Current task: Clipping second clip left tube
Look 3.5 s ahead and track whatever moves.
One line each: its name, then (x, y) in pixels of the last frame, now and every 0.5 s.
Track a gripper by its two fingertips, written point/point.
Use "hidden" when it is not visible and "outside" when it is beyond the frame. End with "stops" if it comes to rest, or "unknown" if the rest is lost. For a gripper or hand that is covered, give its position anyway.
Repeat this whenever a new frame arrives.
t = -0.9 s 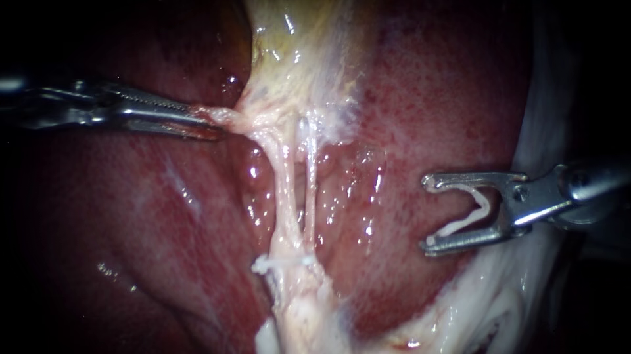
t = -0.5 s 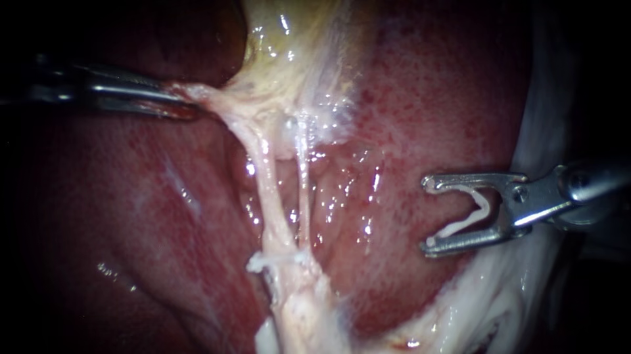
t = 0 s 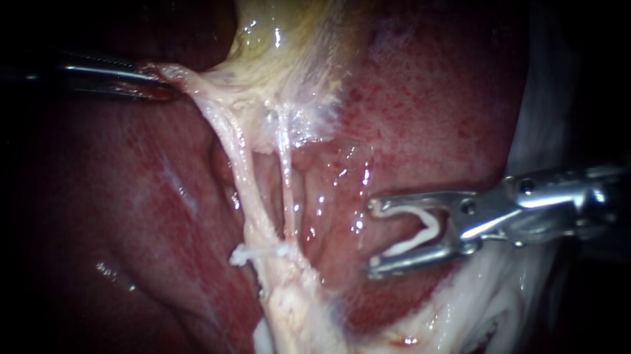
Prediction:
white surgical clip: (411, 231) (311, 230) (300, 235) (276, 237) (254, 254) (249, 259) (245, 262) (244, 262)
right gripper: (372, 206)/(370, 270) (282, 209)/(267, 264) (275, 216)/(262, 265) (255, 218)/(237, 261) (225, 241)/(217, 281) (216, 251)/(211, 281) (209, 260)/(207, 278) (207, 263)/(206, 273)

